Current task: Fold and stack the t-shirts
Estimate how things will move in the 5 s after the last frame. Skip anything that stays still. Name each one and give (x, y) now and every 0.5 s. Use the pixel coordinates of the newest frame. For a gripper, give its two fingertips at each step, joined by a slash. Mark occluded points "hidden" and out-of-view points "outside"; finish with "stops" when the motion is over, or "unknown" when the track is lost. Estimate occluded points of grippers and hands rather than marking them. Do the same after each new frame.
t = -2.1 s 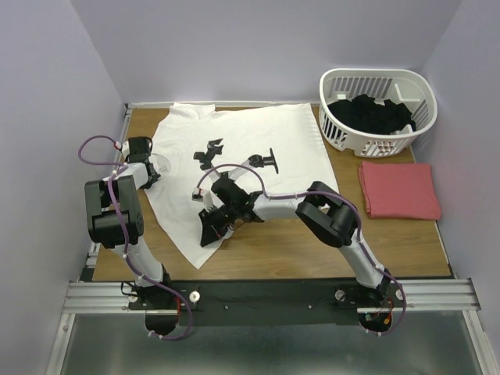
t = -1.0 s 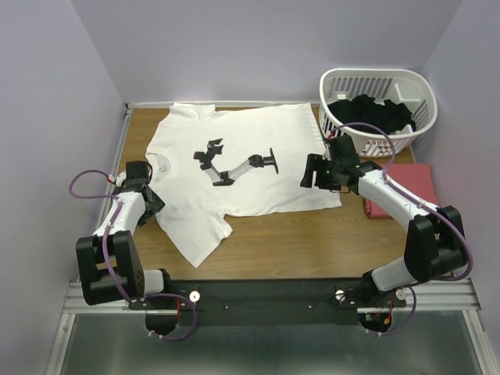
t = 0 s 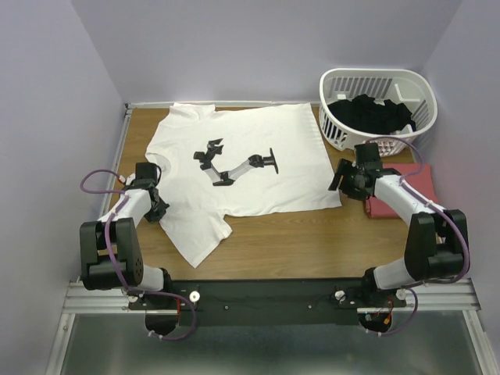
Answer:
white printed t-shirt: (236, 170) (236, 170) (236, 170) (236, 170) (236, 170) (241, 179) (242, 178) (241, 167) stops
robot's left gripper: (159, 217)/(159, 217) (159, 216)/(159, 216) (159, 213)/(159, 213) (159, 210)/(159, 210) (158, 210)/(158, 210) (152, 208)/(152, 208) (150, 207)/(150, 207) (150, 194)/(150, 194) (151, 190)/(151, 190) stops
robot's right gripper: (330, 188)/(347, 195) (338, 198)/(347, 204) (337, 201)/(344, 206) (333, 200)/(341, 204) (339, 203)/(339, 203) (348, 221)/(348, 221) (348, 212)/(348, 212) (347, 185)/(347, 185) (346, 178)/(346, 178) (344, 173)/(344, 173) (342, 168)/(342, 168)

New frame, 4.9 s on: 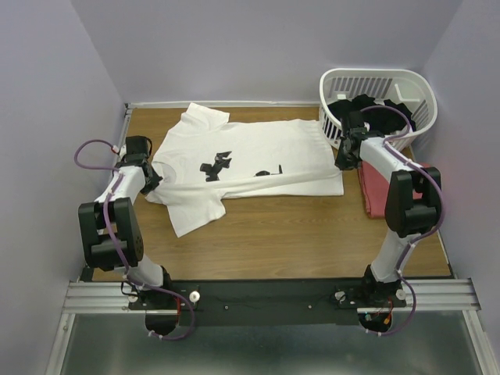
robot's left gripper: (152, 188)/(152, 188) (154, 186)/(154, 186) (146, 186)/(159, 177) (167, 196)/(187, 187) (187, 221)/(199, 217) (195, 217)/(195, 217) (195, 177)/(195, 177) (190, 152)/(190, 152) (188, 150)/(193, 150) (155, 153)/(173, 145) (146, 189)/(153, 184)
robot's right gripper: (343, 169)/(343, 169) (341, 169)/(341, 169) (334, 165)/(343, 167) (323, 149)/(344, 153) (320, 165)/(343, 169) (320, 168)/(344, 172) (320, 169)/(344, 172) (316, 171)/(338, 174) (309, 176)/(330, 178) (310, 178)/(329, 179) (317, 181)/(330, 184)

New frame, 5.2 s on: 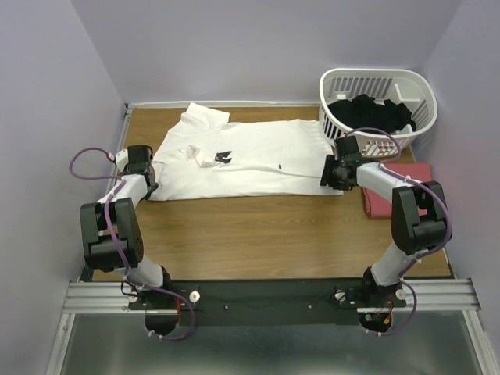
white printed t-shirt: (245, 157) (246, 158) (248, 160) (248, 160) (248, 161) (247, 164) (247, 170) stops
robot's left gripper: (140, 196)/(147, 190) (140, 202)/(146, 198) (139, 197)/(153, 184) (156, 200)/(165, 192) (156, 201)/(162, 196) (149, 205)/(149, 205) (144, 217)/(147, 214) (127, 206)/(141, 191) (147, 188)/(166, 178) (151, 185)/(170, 176) (158, 187)/(177, 179)
robot's right gripper: (322, 184)/(333, 187) (332, 184)/(343, 190) (333, 187)/(344, 192) (333, 187)/(344, 192) (333, 187)/(344, 192) (334, 188)/(344, 193) (336, 200)/(348, 206) (319, 194)/(324, 196) (315, 197)/(318, 198) (315, 183)/(318, 184) (296, 164)/(305, 165)

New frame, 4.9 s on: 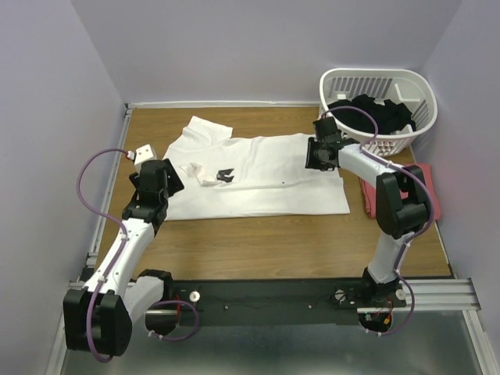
white printed t-shirt: (246, 174) (246, 174) (246, 174) (246, 174) (246, 174) (246, 174) (246, 174) (246, 174) (248, 178) (250, 181) (248, 184)
robot's left gripper: (155, 186)/(175, 178) (170, 195)/(185, 189) (172, 204)/(185, 198) (172, 203)/(185, 198) (172, 203)/(185, 198) (172, 203)/(185, 198) (172, 203)/(185, 198) (168, 196)/(183, 188) (157, 210)/(170, 200) (154, 216)/(165, 205) (138, 190)/(155, 178)
robot's right gripper: (305, 167)/(312, 167) (230, 168)/(239, 162) (202, 183)/(209, 177) (203, 185)/(206, 182) (214, 175)/(214, 175) (227, 167)/(227, 167) (233, 163)/(236, 163) (266, 163)/(277, 163) (305, 196)/(321, 198) (313, 212)/(333, 216) (248, 198)/(259, 195)

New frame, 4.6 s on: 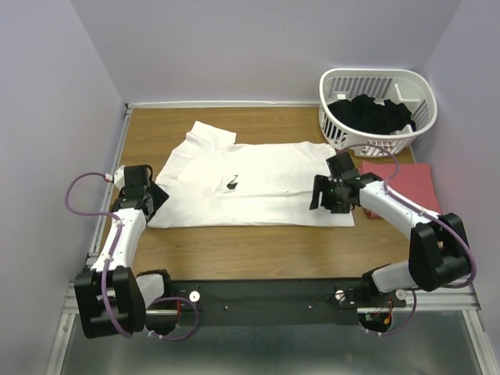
white printed t-shirt: (250, 182) (248, 185) (246, 188) (247, 200) (247, 202) (244, 206) (243, 210) (243, 211) (246, 212) (250, 212) (250, 213)
robot's left gripper: (150, 209)/(162, 197) (139, 190)/(156, 179) (140, 186)/(158, 175) (141, 186)/(158, 176) (175, 198)/(188, 191) (175, 208)/(186, 200) (161, 216)/(172, 204) (157, 198)/(170, 188) (160, 207)/(173, 199) (154, 195)/(170, 185) (159, 183)/(171, 178)
robot's right gripper: (310, 207)/(329, 210) (235, 201)/(246, 197) (221, 223)/(229, 218) (228, 249)/(236, 242) (293, 200)/(305, 200) (323, 217)/(336, 223) (325, 226)/(339, 236) (321, 191)/(332, 196) (337, 200)/(346, 207) (340, 198)/(351, 205) (340, 185)/(352, 191)

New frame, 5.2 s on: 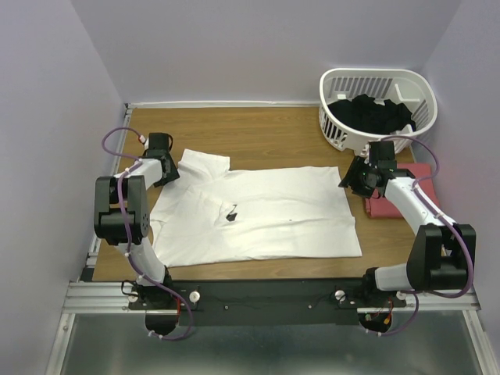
white printed t-shirt: (250, 213) (250, 213) (247, 211) (244, 210) (240, 209) (237, 208) (237, 208) (237, 208) (237, 208) (237, 208) (242, 204)
robot's left gripper: (163, 183)/(172, 179) (165, 182)/(170, 180) (165, 181)/(165, 181) (159, 184)/(159, 184) (156, 185)/(156, 185) (151, 188)/(151, 188) (150, 188)/(150, 188) (150, 188)/(150, 188) (150, 188)/(150, 188) stops
robot's right gripper: (340, 185)/(352, 191) (340, 177)/(353, 183) (329, 174)/(340, 176) (321, 160)/(331, 160) (317, 157)/(326, 157) (313, 155)/(323, 153) (307, 154)/(316, 150) (308, 158)/(315, 155) (307, 159)/(315, 156) (310, 159)/(310, 159) (321, 162)/(321, 162)

